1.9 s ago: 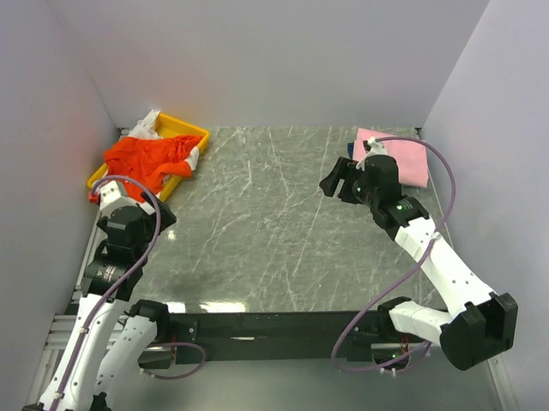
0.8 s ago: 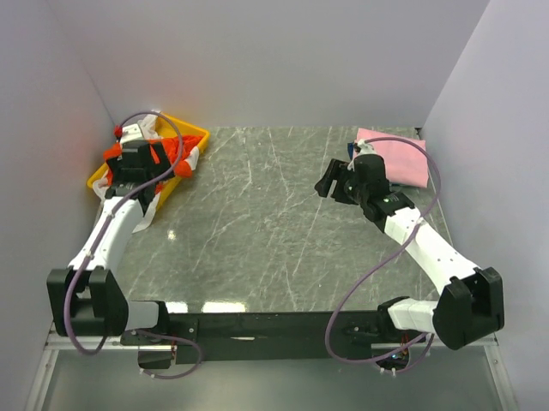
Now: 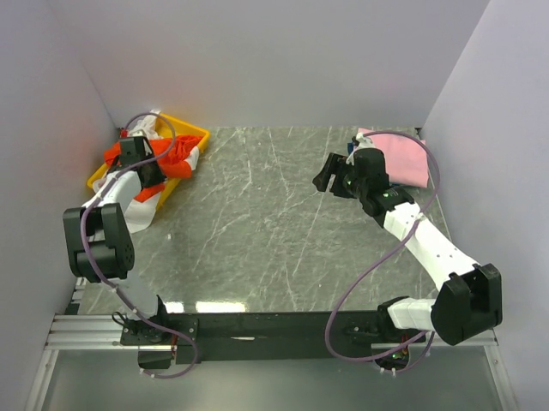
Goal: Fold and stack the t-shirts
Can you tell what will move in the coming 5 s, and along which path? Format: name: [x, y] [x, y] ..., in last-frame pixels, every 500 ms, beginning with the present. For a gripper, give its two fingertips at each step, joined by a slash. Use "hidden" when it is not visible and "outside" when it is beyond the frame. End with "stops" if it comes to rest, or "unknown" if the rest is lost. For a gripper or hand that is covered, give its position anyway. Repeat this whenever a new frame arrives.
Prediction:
orange t-shirt: [151, 162] [151, 156] [139, 133] [185, 159] [232, 187] [262, 204] stops
robot's left gripper: [161, 179]/[162, 179] [133, 139]/[133, 139] [100, 71]/[100, 71] outside [204, 65]/[207, 63] [186, 207]/[203, 196] [195, 217]/[208, 208] [196, 217]/[209, 209] [199, 215]/[210, 209] [209, 201]/[216, 197] [203, 192]/[205, 191]
robot's right gripper: [315, 180]/[335, 184] [313, 177]/[333, 181] [312, 177]/[332, 181] [312, 175]/[332, 179] [319, 177]/[339, 181] [311, 211]/[330, 214] [293, 244]/[307, 244] [290, 250]/[300, 249] [299, 247]/[299, 247] [320, 230]/[320, 230] [330, 227]/[330, 227]

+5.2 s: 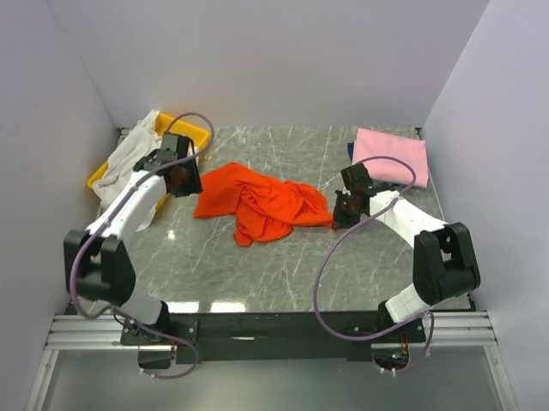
orange t-shirt: [260, 202] [260, 202] [260, 202] [260, 202] [261, 201] [260, 170] [257, 157] [260, 148] [272, 126] [258, 145] [259, 205]
robot's left gripper: [190, 194]/[200, 192] [188, 220]/[195, 217] [189, 214]/[195, 211] [193, 212]/[196, 211] [197, 210]/[197, 210] [147, 84]/[147, 84] [90, 23]/[90, 23] [168, 39]/[168, 39] [136, 20]/[136, 20] [65, 21]/[65, 21] [192, 47]/[192, 47]
robot's right gripper: [334, 227]/[334, 227] [337, 228]/[337, 228] [339, 230]/[339, 230] [340, 232]/[340, 232] [342, 226]/[342, 226] [363, 159]/[363, 159] [428, 114]/[428, 114] [380, 115]/[380, 115] [408, 111]/[408, 111] [439, 115]/[439, 115] [404, 159]/[404, 159]

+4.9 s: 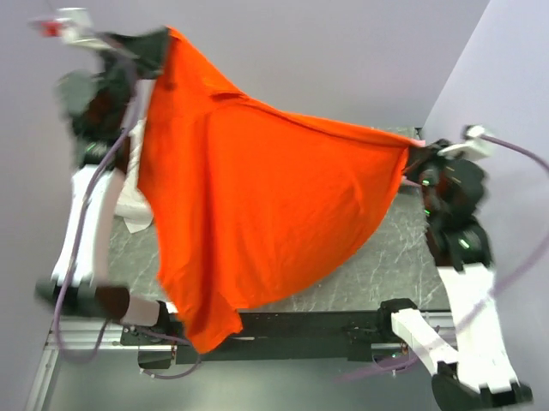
orange t-shirt: [250, 199] [303, 238] [305, 239] [305, 239] [300, 237] [294, 218] [291, 216] [291, 216] [291, 216] [290, 208] [289, 198]
robot's left gripper: [171, 30]/[171, 30] [239, 150]/[253, 141] [240, 183]/[254, 174] [235, 209]/[251, 200] [226, 196]/[242, 188] [224, 174]/[241, 168] [222, 158]/[239, 153] [217, 191]/[233, 184] [220, 204]/[235, 196] [225, 186]/[240, 177] [224, 176]/[240, 168]
robot's right gripper: [411, 147]/[411, 147] [374, 179]/[395, 191] [362, 202]/[381, 214] [356, 211]/[374, 223] [354, 214]/[371, 226] [352, 201]/[368, 213] [338, 193]/[356, 203] [330, 213]/[349, 222] [327, 220]/[345, 229] [323, 211]/[341, 220] [322, 200]/[340, 208]

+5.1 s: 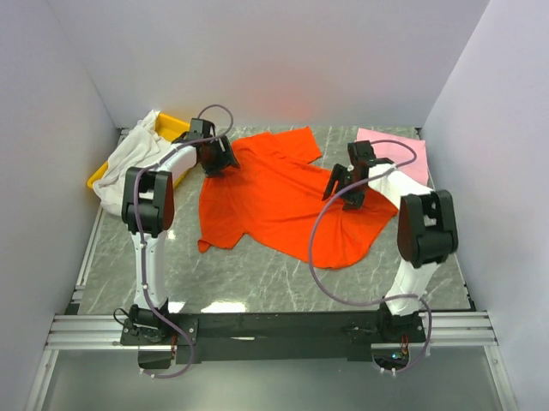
robot's left gripper: [224, 174]/[239, 166] [229, 162]/[244, 154] [233, 171]/[249, 163] [233, 181]/[248, 174] [231, 181]/[246, 173] [231, 181]/[246, 172] [231, 181]/[245, 173] [229, 181]/[244, 173] stops
robot's right gripper: [324, 199]/[342, 208] [338, 248]/[358, 259] [339, 259]/[352, 267] [346, 258]/[346, 258] [356, 238]/[366, 243] [351, 271]/[357, 275] [347, 266]/[353, 269] [357, 263]/[357, 263] [354, 267]/[362, 270] [352, 274]/[360, 278] [356, 273]/[364, 277]

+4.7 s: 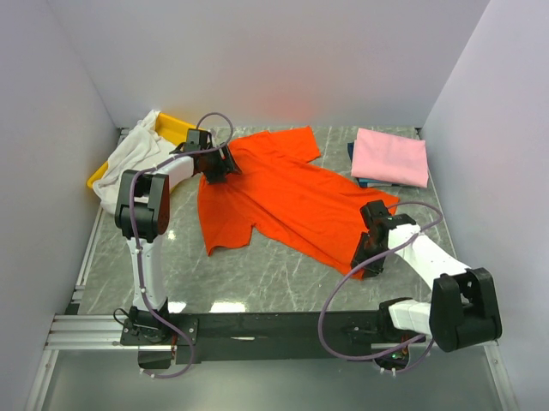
orange t-shirt: [291, 198] [291, 198] [291, 198] [291, 198] [291, 198] [291, 198] [291, 198] [291, 198] [288, 201] [284, 204] [279, 209]
robot's left gripper: [226, 181]/[240, 173] [225, 181]/[240, 173] [225, 181]/[240, 174] [207, 166]/[224, 158] [190, 244]/[204, 235] [196, 251]/[207, 244] [202, 255]/[211, 250] [211, 254]/[213, 253] [200, 246]/[200, 246] [174, 228]/[174, 228] [156, 232]/[156, 232]
robot's right gripper: [353, 272]/[362, 276] [357, 274]/[365, 278] [355, 276]/[358, 278] [356, 277]/[356, 277] [355, 277]/[355, 277] [354, 277]/[354, 277] [354, 278]/[354, 278] [353, 279]/[353, 279] [354, 280]/[354, 280] [355, 285]/[355, 285] [347, 296]/[347, 296]

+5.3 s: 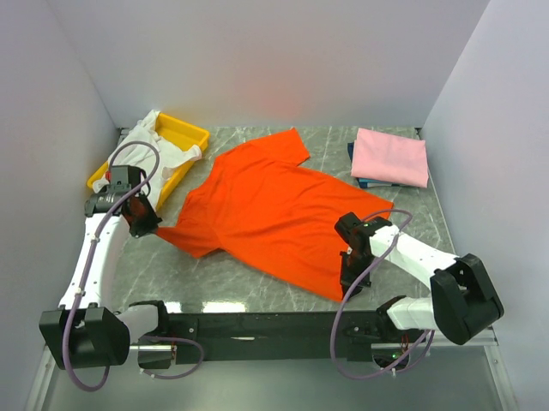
orange t-shirt: [276, 212] [278, 212] [282, 207] [286, 202] [289, 199] stops
robot's left gripper: [154, 230]/[154, 230] [170, 217]/[170, 217] [189, 192]/[189, 192] [209, 162]/[209, 162] [221, 146]/[221, 146] [231, 149]/[231, 149] [231, 144]/[231, 144] [233, 150]/[237, 148] [223, 154]/[238, 147] [198, 188]/[213, 182] [190, 195]/[202, 189]
robot's right gripper: [345, 298]/[345, 298] [343, 297]/[343, 297] [348, 285]/[348, 285] [348, 273]/[348, 273] [356, 265]/[356, 265] [357, 265]/[357, 265] [360, 263]/[360, 263] [360, 254]/[362, 257] [371, 245]/[377, 251] [362, 263]/[368, 268] [356, 272]/[363, 277]

